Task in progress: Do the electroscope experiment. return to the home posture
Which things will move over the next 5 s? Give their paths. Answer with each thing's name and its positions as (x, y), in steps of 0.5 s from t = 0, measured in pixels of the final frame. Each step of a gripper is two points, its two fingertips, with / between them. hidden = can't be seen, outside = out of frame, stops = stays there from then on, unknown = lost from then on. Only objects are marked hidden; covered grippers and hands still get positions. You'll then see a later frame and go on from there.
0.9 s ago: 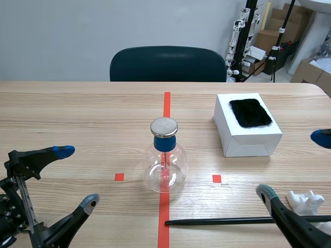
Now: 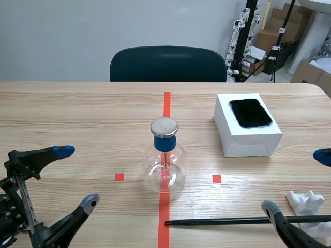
robot's left gripper: (74, 155)/(95, 196) (45, 151)/(67, 190) outside/(23, 209) outside outside/(11, 230) outside/(3, 242) outside/(1, 244) outside/(8, 235) outside/(5, 231) outside/(9, 210) outside/(9, 210)
robot's right gripper: (270, 212)/(314, 165) (257, 210)/(297, 157) (239, 193)/(282, 144) (237, 182)/(279, 136) (241, 198)/(281, 147) (254, 195)/(295, 144) (256, 194)/(298, 144) stops

